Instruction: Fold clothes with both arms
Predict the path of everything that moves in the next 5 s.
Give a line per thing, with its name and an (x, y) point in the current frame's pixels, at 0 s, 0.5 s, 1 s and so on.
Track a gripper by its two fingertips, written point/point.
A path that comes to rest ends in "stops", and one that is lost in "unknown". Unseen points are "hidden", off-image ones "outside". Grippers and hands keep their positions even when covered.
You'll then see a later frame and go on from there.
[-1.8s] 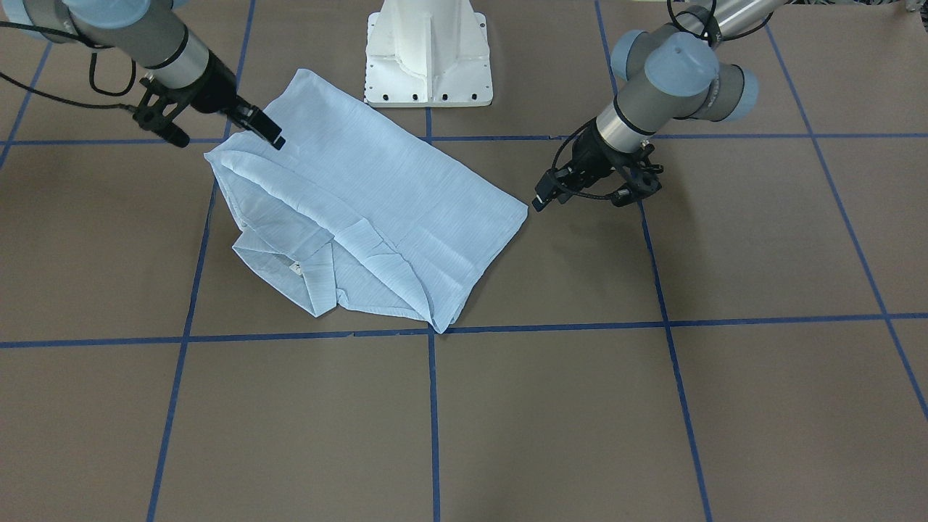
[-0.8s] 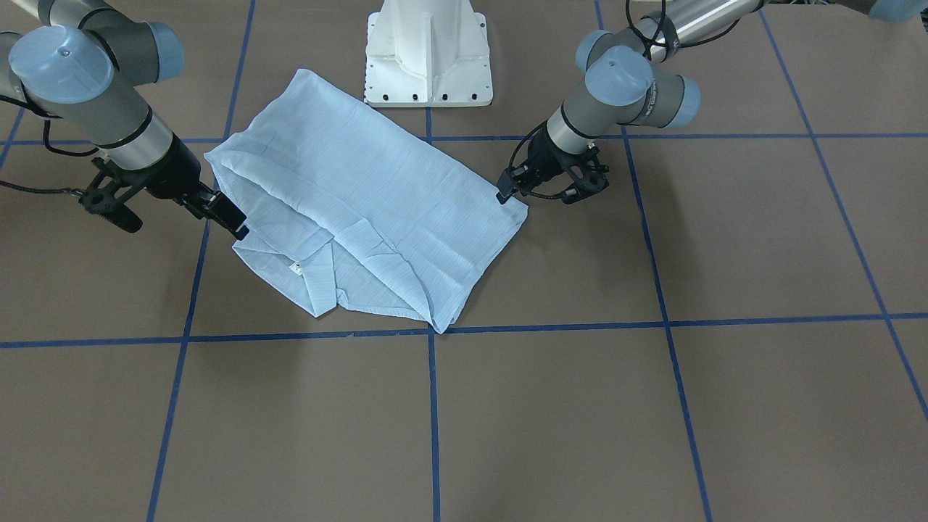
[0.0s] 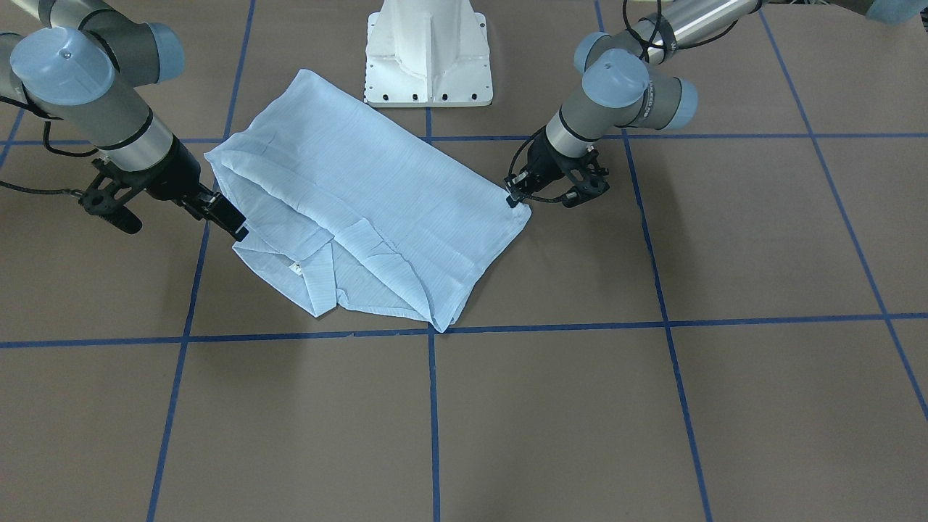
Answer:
light blue shirt: (362, 206) (396, 240) (422, 268) (433, 283) (439, 293) stops
robot's left gripper: (510, 206)/(510, 206) (540, 260)/(539, 260) (548, 356)/(548, 356) (554, 384)/(543, 388) (597, 365)/(573, 369) (639, 350)/(615, 353) (641, 350)/(618, 353) (640, 350)/(617, 353) (640, 347)/(616, 349) (645, 342)/(621, 343) (648, 340)/(623, 342)
robot's right gripper: (243, 237)/(205, 218) (245, 238)/(207, 219) (270, 240)/(231, 222) (354, 219)/(311, 210) (412, 178)/(366, 181) (413, 160)/(369, 172) (396, 163)/(354, 176) (351, 167)/(306, 179) (302, 159)/(256, 169) (339, 153)/(291, 159) (381, 152)/(343, 136)

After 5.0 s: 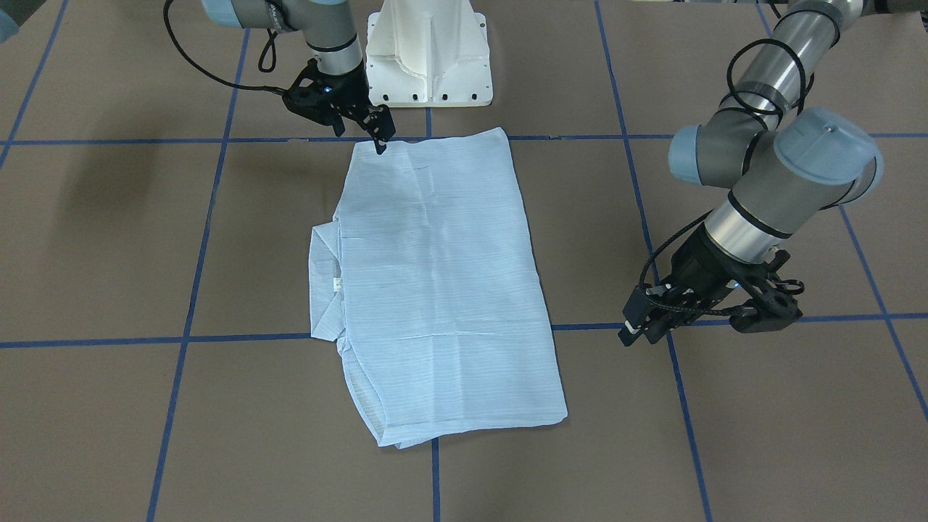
robot's left gripper: (648, 340)/(624, 342) (652, 338)/(628, 341) (654, 339)/(629, 341) (656, 338)/(631, 340) (656, 338)/(632, 340) (657, 335)/(633, 337) (654, 331)/(630, 334) (576, 254)/(557, 260) (515, 167)/(499, 176) (501, 135)/(487, 147) (504, 130)/(490, 143)
robot's right gripper: (381, 153)/(344, 136) (380, 164)/(358, 139) (383, 169)/(363, 143) (385, 166)/(366, 141) (381, 160)/(371, 146) (378, 154)/(376, 151) (378, 151)/(378, 151) (377, 145)/(377, 145) stops

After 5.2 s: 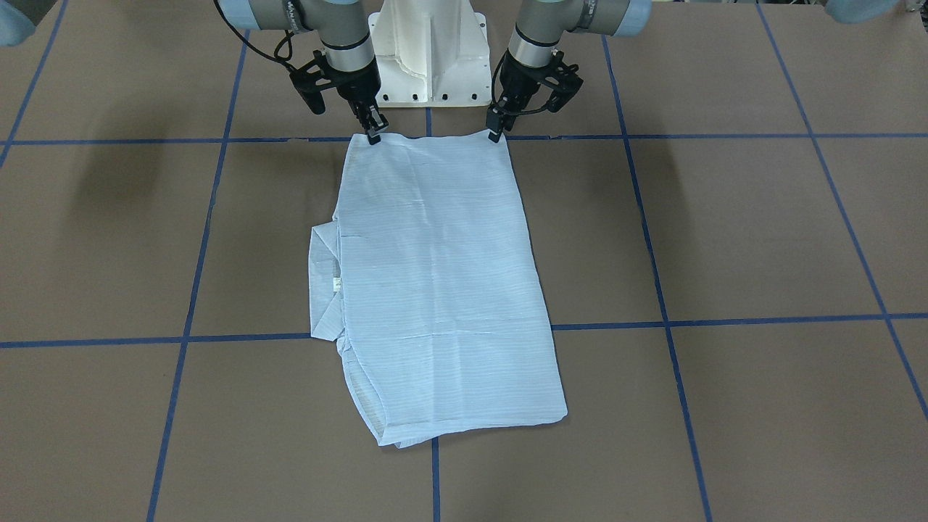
light blue shirt: (438, 290) (438, 288) (438, 292) (438, 309) (438, 322) (440, 331) (441, 339) stops
robot's left gripper: (504, 130)/(491, 142) (496, 135)/(495, 136) (492, 126)/(492, 126) (506, 168)/(506, 168) (539, 246)/(539, 247) (559, 340)/(559, 340) (562, 384)/(562, 384) (582, 392)/(567, 408) (622, 373)/(600, 382) (767, 328)/(738, 324) outside/(919, 290)
robot's right gripper: (375, 143)/(375, 143) (374, 144)/(374, 143) (372, 144)/(372, 144) (362, 174)/(362, 174) (368, 254)/(368, 254) (384, 340)/(384, 340) (392, 380)/(392, 380) (405, 423)/(377, 397) (343, 425)/(296, 394) (178, 368)/(118, 352) (22, 290)/outside

